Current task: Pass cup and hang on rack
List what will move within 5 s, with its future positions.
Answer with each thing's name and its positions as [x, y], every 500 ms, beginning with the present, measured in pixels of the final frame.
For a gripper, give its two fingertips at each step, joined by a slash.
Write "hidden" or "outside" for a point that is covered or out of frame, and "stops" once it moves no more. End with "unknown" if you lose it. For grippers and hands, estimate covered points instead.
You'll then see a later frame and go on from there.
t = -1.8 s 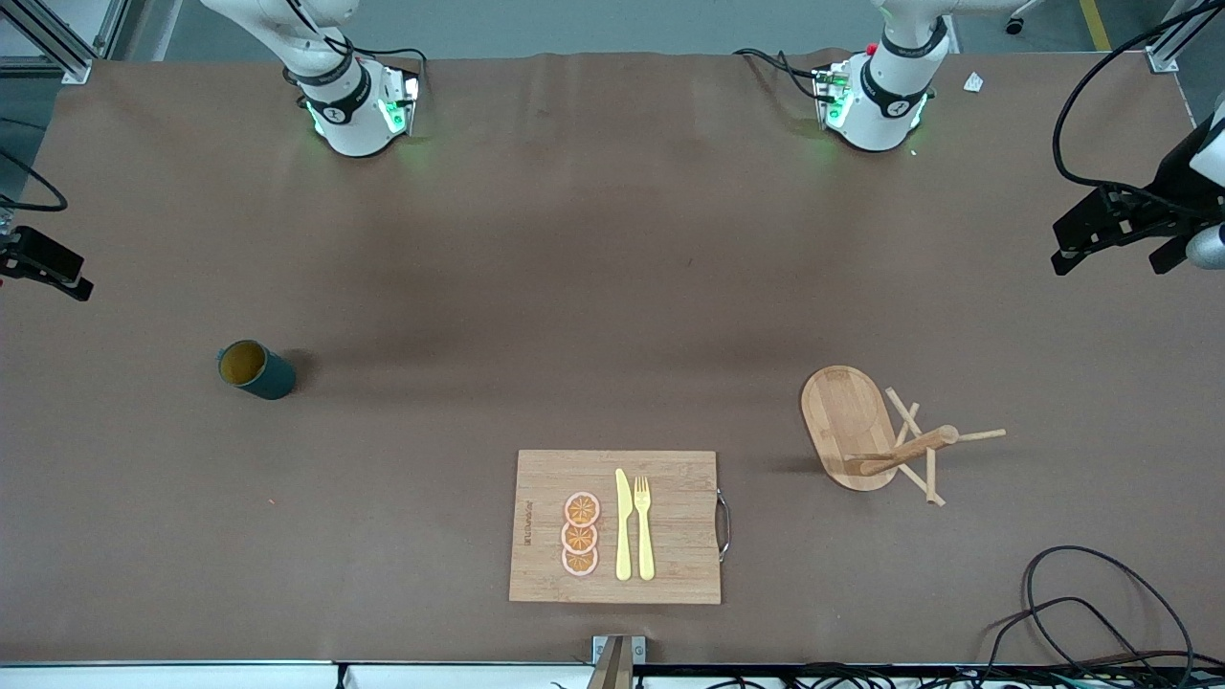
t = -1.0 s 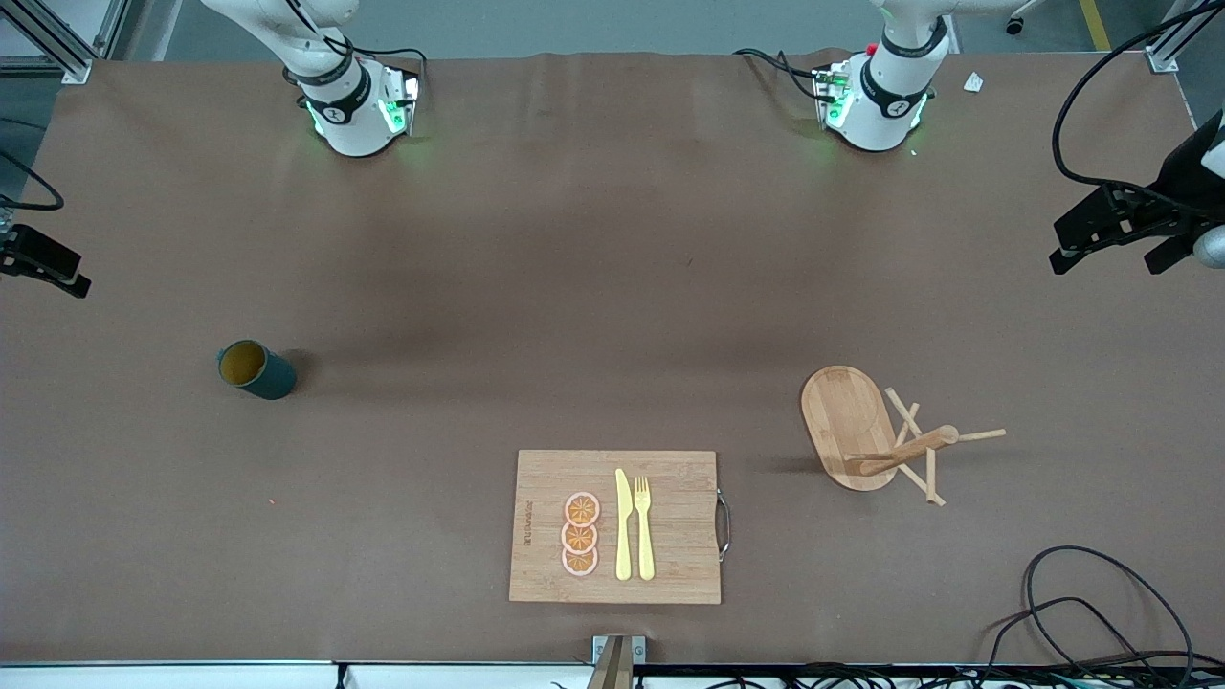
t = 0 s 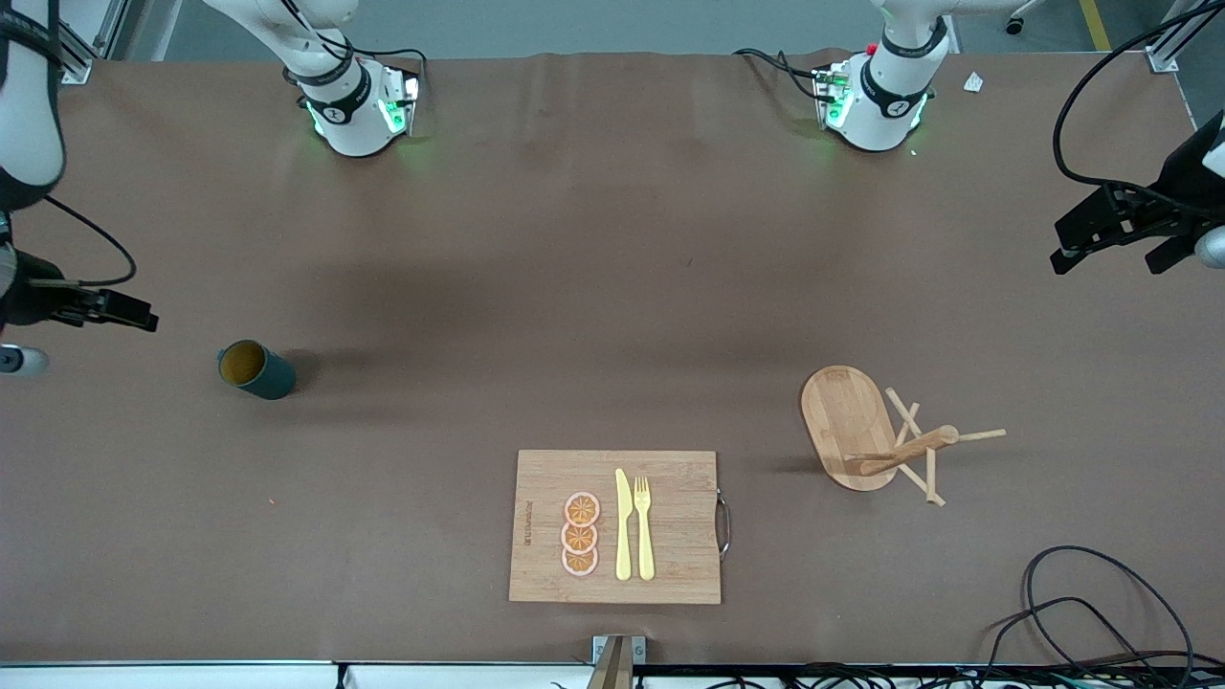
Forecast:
dark teal mug: [257, 369] [257, 369] [257, 369] [257, 369] [257, 369] [257, 369] [257, 369] [258, 369] [264, 366] [281, 355] [298, 344]
robot's right gripper: [84, 319]/[151, 324] [139, 341]/[198, 346] [179, 345]/[233, 349] [202, 352]/[254, 358] [226, 358]/[275, 366] [233, 360]/[280, 368] [246, 358]/[285, 365] [260, 360]/[281, 364] [269, 361]/[276, 362] [269, 361]/[272, 361] [287, 346]/[289, 346]

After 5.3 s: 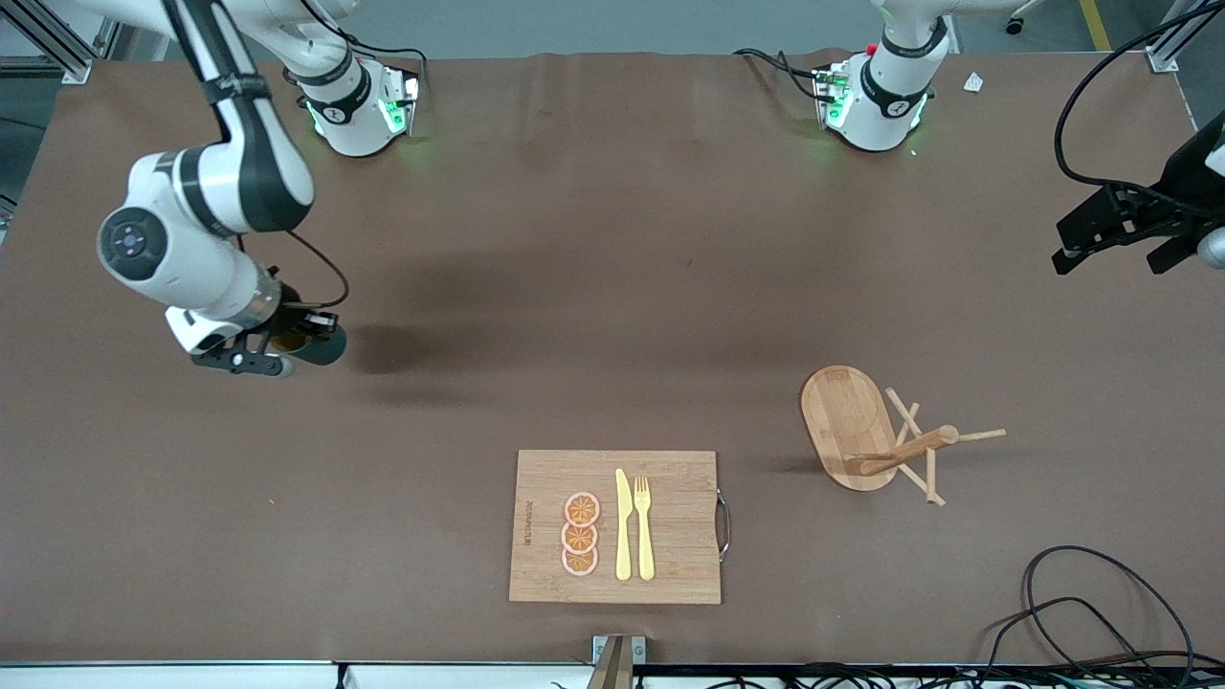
dark teal mug: [310, 337] [419, 305] [528, 273] [595, 264] [622, 275] [629, 281] [633, 280] stops
robot's left gripper: [1059, 269]/[1148, 268] [1060, 269]/[1148, 268] [1071, 270]/[1159, 268] [1071, 271]/[1159, 268] [1071, 271]/[1159, 268] [1065, 277]/[1151, 274] [993, 307]/[1075, 309] [971, 305]/[1052, 308] [962, 307]/[1041, 313] [946, 312]/[1022, 319] [897, 306]/[969, 292]
robot's right gripper: [323, 333]/[326, 333] [452, 295]/[454, 295] [565, 239]/[568, 239] [618, 259]/[621, 258] [644, 266]/[647, 265] [649, 272]/[652, 272] [651, 276]/[654, 277] [656, 279]/[658, 279] [657, 280]/[664, 282] [641, 272]/[683, 283] [629, 243]/[678, 259]

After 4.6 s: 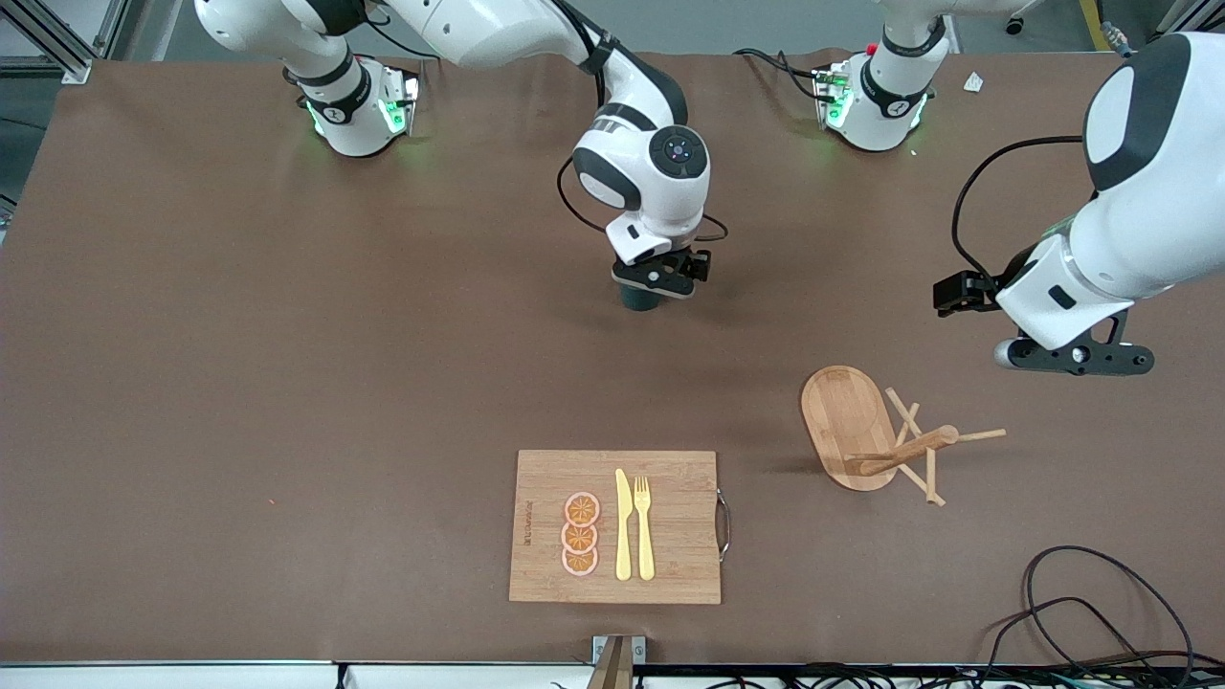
robot's left gripper: [942, 311]/[1018, 315] [887, 303]/[958, 287] [836, 285]/[904, 263] [740, 247]/[803, 216] [662, 233]/[715, 195] [601, 225]/[642, 191] [600, 264]/[636, 233] [604, 277]/[635, 249] [614, 281]/[638, 259] [624, 280]/[634, 271] [621, 280]/[629, 274]
robot's right gripper: [637, 269]/[684, 281] [623, 237]/[673, 254] [477, 206]/[540, 232] [349, 233]/[417, 258] [248, 257]/[320, 277] [147, 285]/[222, 295] [87, 296]/[166, 297] [69, 290]/[148, 290] [38, 290]/[118, 287] [35, 289]/[116, 284] [9, 282]/[93, 279]

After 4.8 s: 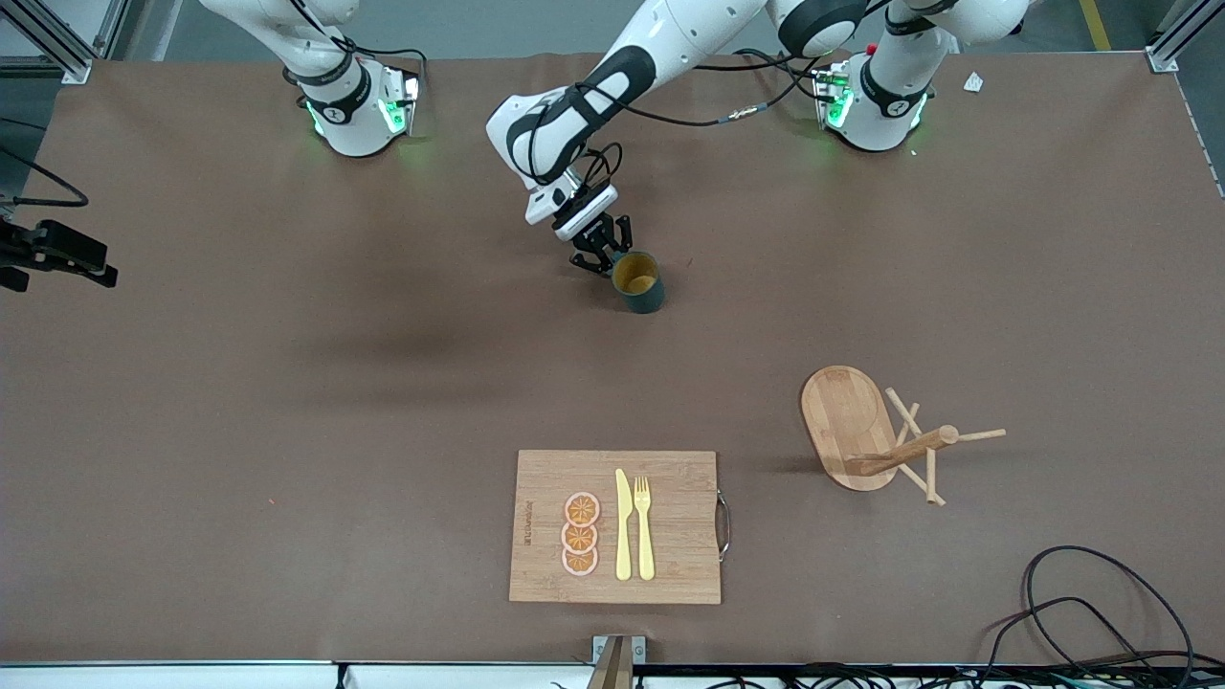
dark teal mug: [637, 281] [631, 293] [624, 304] [642, 324] [669, 348] [715, 362] [780, 362] [826, 354] [857, 368] [872, 381] [883, 394]
robot's left gripper: [624, 280]/[632, 273] [613, 290]/[621, 283] [595, 296]/[603, 289] [604, 309]/[612, 299] [628, 322]/[635, 311] [675, 334]/[682, 322] [759, 332]/[766, 321] [817, 323]/[824, 313] [857, 338]/[863, 330] [880, 352]/[884, 344] [900, 365]/[902, 357]
robot's right gripper: [28, 283]/[110, 279] outside/[85, 276] [5, 252]/[89, 254] [10, 245]/[92, 250] [15, 240]/[96, 248] [18, 237]/[97, 246] [20, 237]/[99, 245] [31, 237]/[111, 244] stops

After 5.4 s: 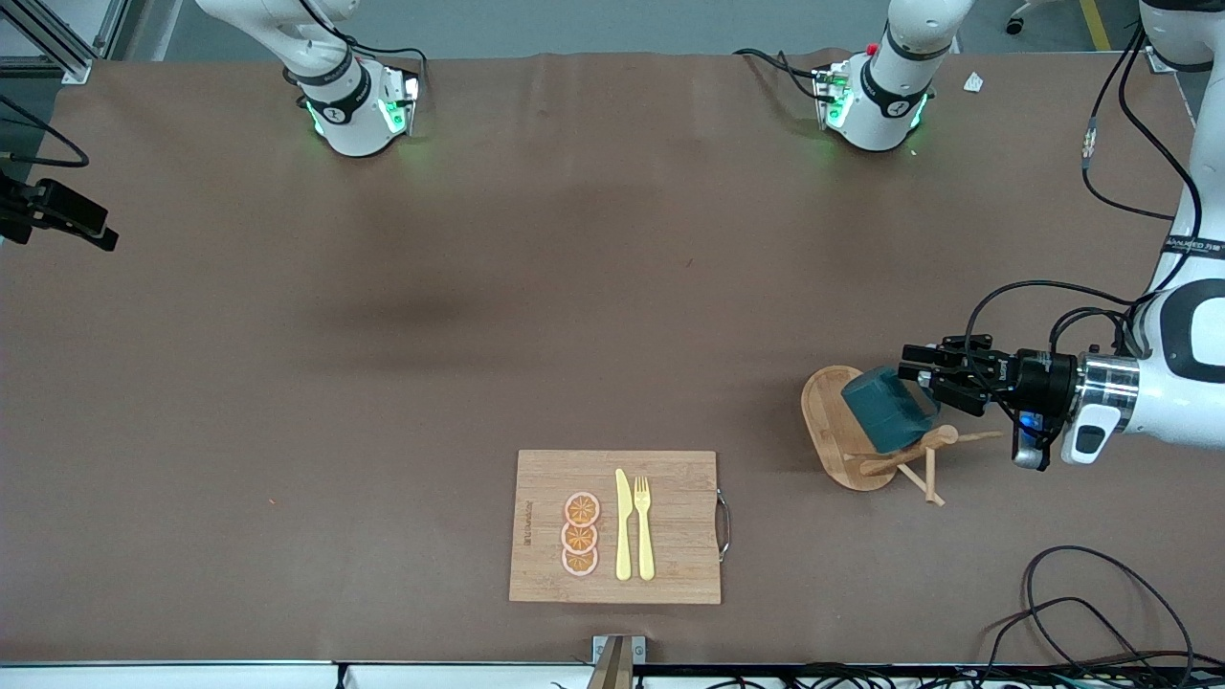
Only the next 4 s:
robot's left gripper: [900, 370]/[904, 353] [917, 379]/[925, 335] [936, 328]/[962, 293] [938, 307]/[979, 284] [949, 333]/[1004, 325] [967, 327]/[1041, 334] [1031, 307]/[1110, 321] [1050, 260]/[1139, 272] [1058, 220]/[1148, 229]

